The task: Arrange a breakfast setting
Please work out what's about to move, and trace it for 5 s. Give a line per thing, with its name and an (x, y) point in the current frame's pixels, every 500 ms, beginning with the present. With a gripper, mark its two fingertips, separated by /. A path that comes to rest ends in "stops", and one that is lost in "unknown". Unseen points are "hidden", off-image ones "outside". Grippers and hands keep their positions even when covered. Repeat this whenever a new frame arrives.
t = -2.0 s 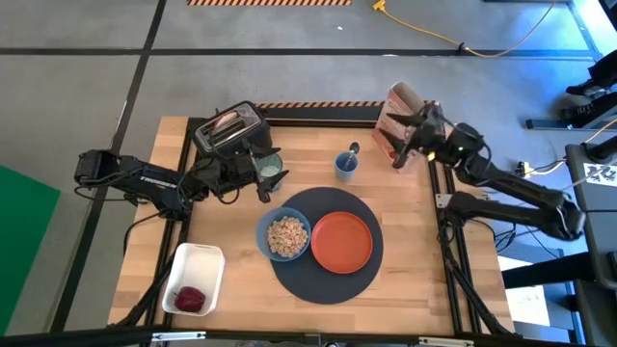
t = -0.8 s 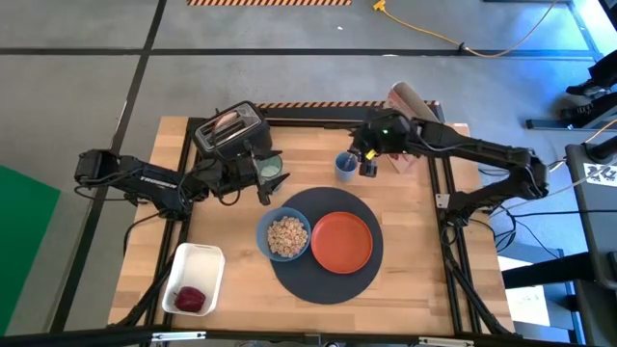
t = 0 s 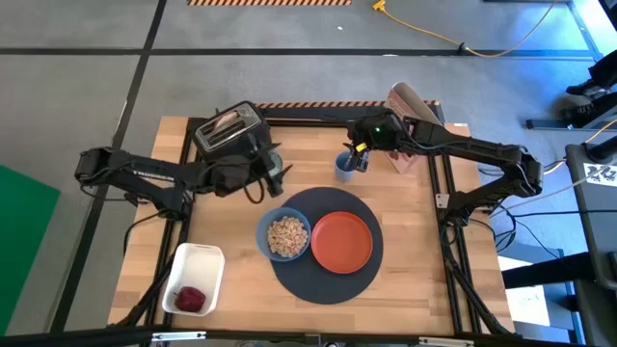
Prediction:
robot's left gripper: (282, 143)/(293, 162) (248, 108)/(259, 122) (224, 106)/(236, 115) (215, 109)/(227, 118) (217, 113)/(228, 122) (220, 113)/(228, 120) (218, 116)/(227, 123) (220, 115)/(228, 122) (221, 115)/(226, 118) (218, 97)/(223, 101) (220, 112)/(225, 116)
robot's right gripper: (344, 144)/(348, 132) (347, 155)/(351, 143) (353, 168)/(356, 156) (352, 169)/(355, 157) stops

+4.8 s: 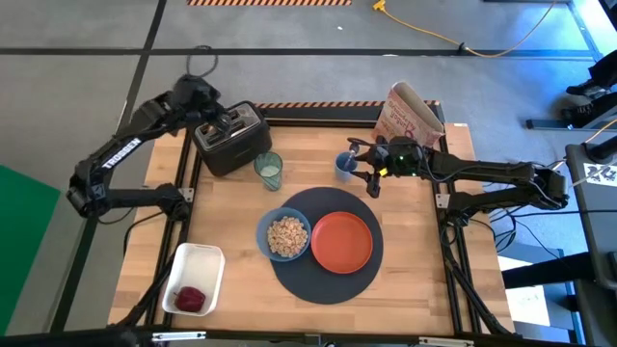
bagel half: (228, 121) (228, 121) (228, 121) (234, 125) (240, 129) (259, 139) (298, 159) (322, 171) (327, 180) (335, 202) (334, 221)
robot's left gripper: (218, 106)/(223, 110) (221, 110)/(228, 116) (213, 121)/(220, 126) (214, 121)/(218, 123) (213, 107)/(216, 109) (260, 134)/(261, 137) (304, 158)/(305, 162) (317, 169)/(318, 173) (316, 162)/(318, 169) (309, 155)/(312, 170) (306, 159)/(310, 174)
robot's right gripper: (350, 172)/(353, 160) (350, 172)/(353, 161) (350, 172)/(353, 160) (351, 172)/(353, 160) (350, 172)/(353, 160) (338, 178)/(337, 166) (332, 185)/(330, 168) (327, 179)/(328, 166) (328, 179)/(328, 176) (344, 206)/(343, 204) (342, 232)/(341, 229)

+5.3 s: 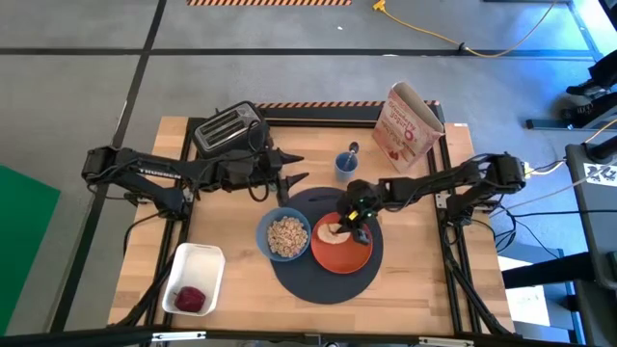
robot's left gripper: (304, 158)/(309, 173) (303, 158)/(308, 172) (296, 154)/(302, 167) (292, 153)/(298, 166) (264, 150)/(272, 162) (249, 224)/(247, 237) (207, 263)/(207, 275) (195, 279)/(198, 292) (189, 289)/(191, 308) (184, 292)/(182, 313) (196, 281)/(197, 302)
robot's right gripper: (336, 233)/(336, 230) (333, 225)/(333, 213) (335, 202)/(337, 188) (346, 167)/(352, 153) (352, 152)/(358, 139) (347, 152)/(353, 138) stops

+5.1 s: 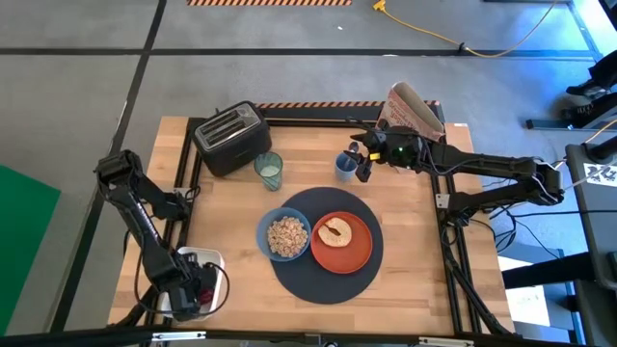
dark red apple: (201, 293) (201, 284) hidden hidden (261, 222) (299, 200) (319, 192) (326, 188) (327, 182) (329, 175) (337, 186)
robot's left gripper: (195, 281)/(196, 302) (198, 270)/(200, 295) (187, 268)/(190, 288) (206, 246)/(207, 268) (269, 207)/(265, 222) (307, 187)/(298, 199) (330, 182)/(318, 188) (334, 182)/(323, 186) (327, 165)/(321, 181) (303, 165)/(308, 191) (331, 174)/(333, 194)
robot's right gripper: (344, 151)/(351, 138) (345, 151)/(351, 138) (343, 151)/(349, 139) (337, 183)/(335, 167) (326, 211)/(321, 189) (319, 203)/(317, 181) (316, 199)/(316, 177) (316, 196)/(317, 178) (316, 190)/(317, 170) (319, 184)/(323, 164) (327, 195)/(333, 174)

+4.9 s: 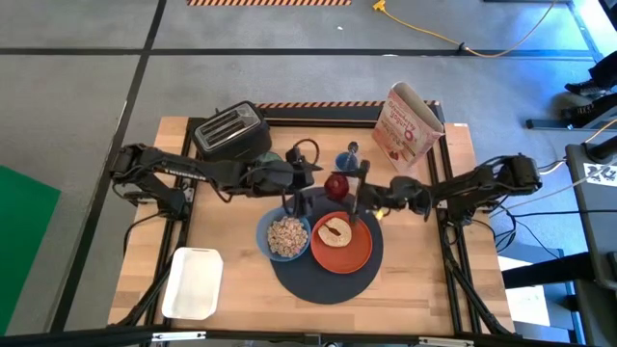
dark red apple: (336, 186) (339, 184) (339, 185) (339, 185) (338, 191) (340, 198) (352, 225) (356, 242) stops
robot's left gripper: (323, 169)/(328, 193) (339, 180)/(339, 192) (341, 183)/(341, 186) (341, 183)/(341, 183) (340, 187)/(340, 187) (344, 189)/(344, 190) (357, 219)/(357, 219) (358, 239)/(358, 239) (361, 241)/(361, 241) (359, 239)/(359, 241) (362, 230)/(360, 239)
robot's right gripper: (326, 194)/(330, 173) (328, 195)/(334, 174) (328, 195)/(334, 174) (328, 195)/(334, 174) (327, 203)/(333, 177) (346, 212)/(349, 187) (362, 192)/(371, 168) stops

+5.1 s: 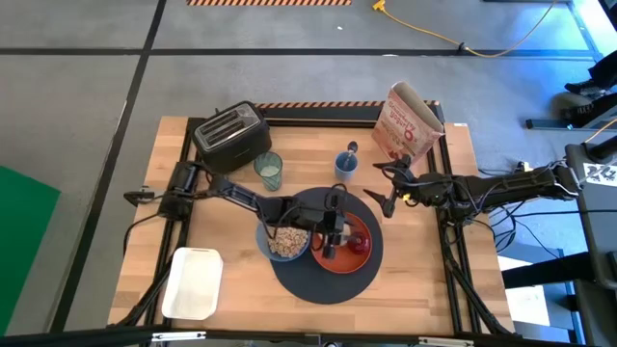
metal spoon: (350, 156) (350, 156) (350, 156) (350, 156) (350, 156) (350, 156) (350, 156) (350, 156) (351, 149) (345, 138) (331, 139)
robot's left gripper: (362, 227)/(360, 237) (345, 192)/(346, 202) (301, 164)/(304, 174) (290, 163)/(293, 172) (289, 161)/(292, 171) (289, 161)/(292, 171) (289, 161)/(292, 171) (289, 161)/(292, 171) (288, 161)/(292, 171) (303, 166)/(306, 176) (312, 161)/(316, 171)
robot's right gripper: (363, 190)/(373, 166) (361, 183)/(373, 161) (352, 169)/(365, 148) (350, 142)/(359, 130) (352, 144)/(359, 134) (352, 144)/(356, 138) (350, 148)/(355, 142) (349, 146)/(350, 145) (350, 146)/(350, 146) (350, 129)/(350, 128) (338, 128)/(338, 128)

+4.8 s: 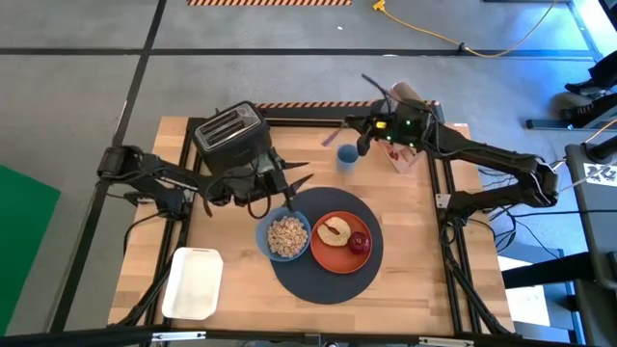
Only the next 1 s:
metal spoon: (335, 134) (325, 146) (315, 157)
robot's right gripper: (347, 121)/(347, 121) (334, 143)/(335, 142) (327, 152)/(327, 152)

